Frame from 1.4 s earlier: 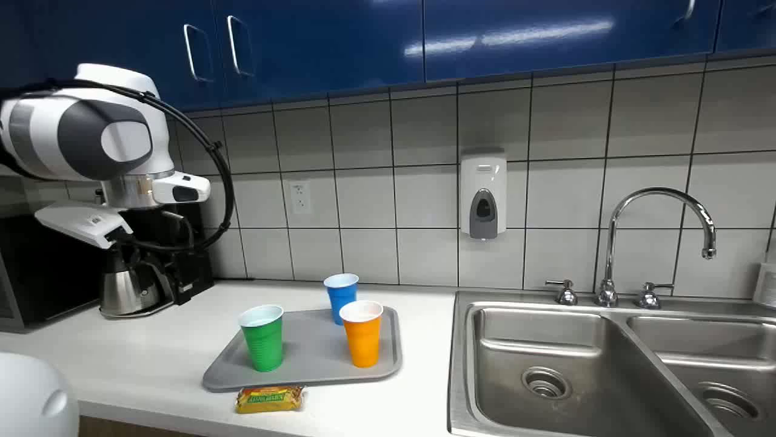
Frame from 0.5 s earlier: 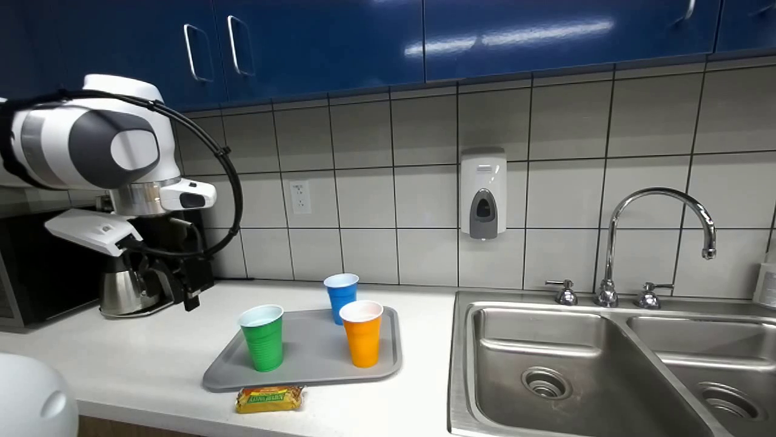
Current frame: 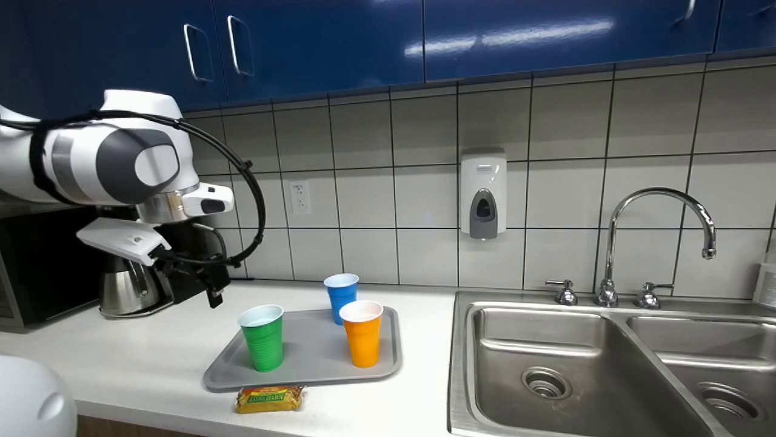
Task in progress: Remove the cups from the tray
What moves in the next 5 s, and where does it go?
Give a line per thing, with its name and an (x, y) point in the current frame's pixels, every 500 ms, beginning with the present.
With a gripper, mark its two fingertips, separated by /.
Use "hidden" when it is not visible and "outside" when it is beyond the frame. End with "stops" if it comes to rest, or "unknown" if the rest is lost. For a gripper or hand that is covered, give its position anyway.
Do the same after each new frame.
green plastic cup: (263, 337) (263, 337) (263, 337) (263, 337) (263, 337) (263, 337) (263, 337) (264, 340) (259, 335) (254, 331) (247, 326)
gripper: (217, 303)/(180, 292) (244, 297)/(206, 288) (257, 294)/(217, 286) (259, 295)/(218, 287) (261, 304)/(219, 297) (258, 315)/(216, 310) (254, 323)/(214, 319) (245, 331)/(230, 329) (243, 325)/(240, 325) (240, 317)/(237, 317) (232, 307)/(229, 307)

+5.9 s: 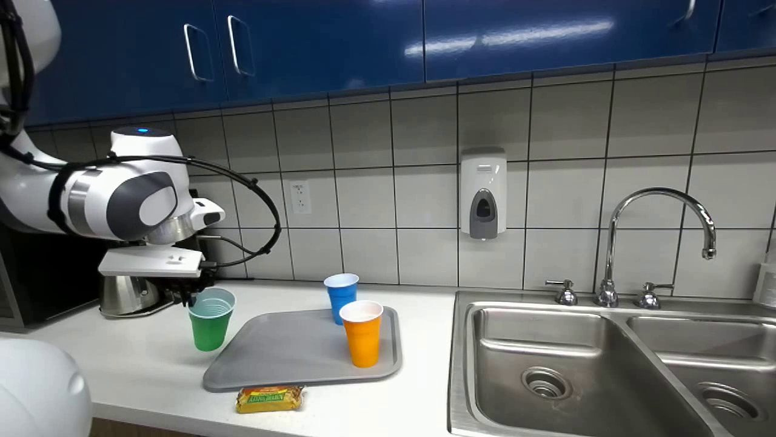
green plastic cup: (211, 318) (204, 317) (197, 317) (195, 315) (189, 317) stops
gripper: (193, 302)/(190, 302) (180, 311)/(177, 311) (179, 303)/(177, 303) (178, 301)/(175, 302) (172, 304)/(170, 305) (171, 308)/(169, 309) (169, 308)/(167, 309) (171, 307)/(166, 308) (187, 306)/(160, 316) (193, 299)/(153, 315) (195, 297)/(156, 310)

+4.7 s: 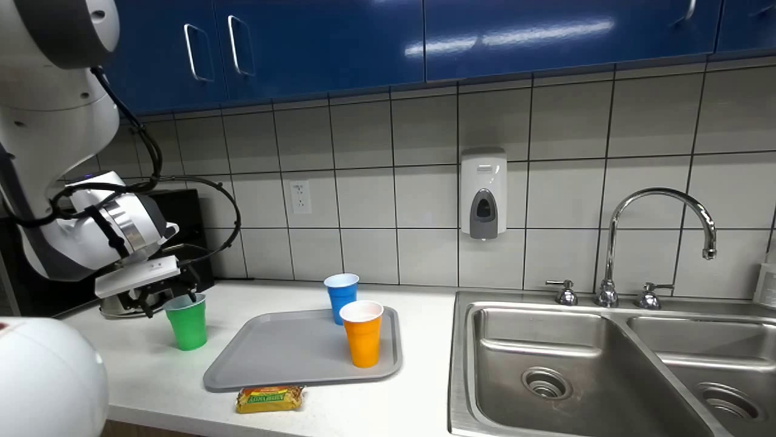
gripper: (193, 298)/(154, 314) (197, 294)/(158, 306) (201, 281)/(162, 290) (210, 275)/(171, 282) (232, 274)/(195, 281) (254, 274)/(218, 280) (278, 277)/(242, 282) (295, 272)/(260, 278) (313, 272)/(279, 277) (329, 275)/(295, 279) (335, 272)/(302, 275)

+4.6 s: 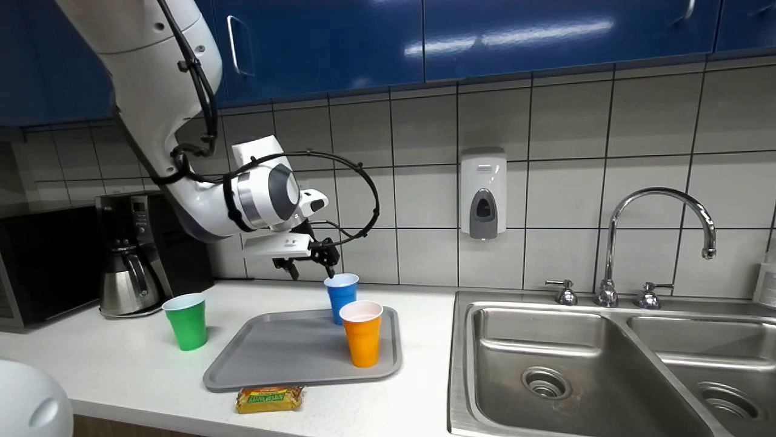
blue plastic cup: (342, 299) (342, 299) (342, 299) (342, 299) (342, 299) (341, 299) (340, 298) (340, 294) (343, 288) (353, 286) (367, 288)
gripper: (331, 275)/(297, 279) (335, 273)/(303, 275) (339, 278)/(308, 280) (341, 283)/(311, 285) (339, 289)/(315, 291) (331, 293)/(325, 293) (329, 291)/(328, 291) (329, 286)/(328, 286) (331, 279)/(330, 279) (341, 278)/(340, 278) (355, 280)/(354, 280)

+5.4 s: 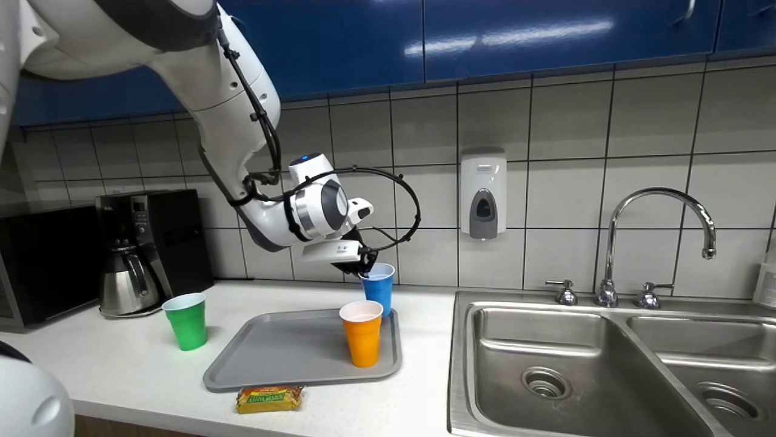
blue plastic cup: (378, 289) (391, 292) (404, 296) (409, 301) (414, 305) stops
gripper: (366, 281)/(365, 282) (379, 283)/(378, 284) (391, 288)/(390, 288) (401, 292)/(400, 293) (403, 300)/(401, 300) (409, 302)/(396, 305) (415, 296)/(385, 302) (415, 290)/(384, 297) (411, 280)/(381, 288) (398, 270)/(368, 277) (381, 271)/(350, 277)

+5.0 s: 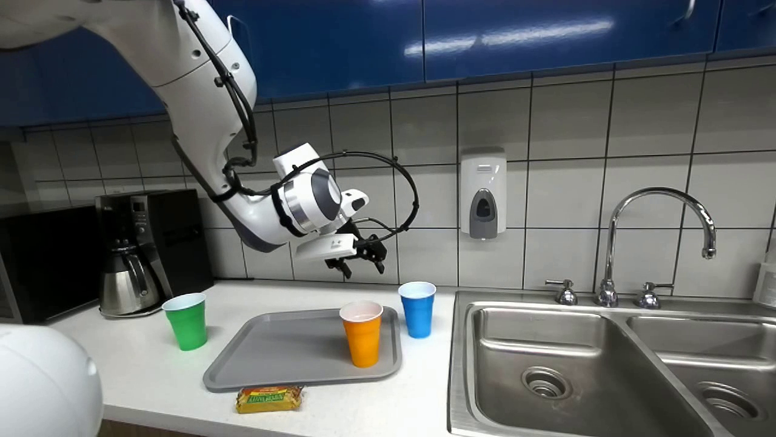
gripper: (381, 271)/(350, 277) (370, 271)/(339, 276) (366, 269)/(335, 272) (365, 280)/(333, 280) (360, 289)/(328, 288) (358, 300)/(325, 299) (357, 308)/(324, 307) (356, 314)/(322, 313) (356, 324)/(329, 322) (349, 328)/(342, 328) (347, 327)/(346, 327)

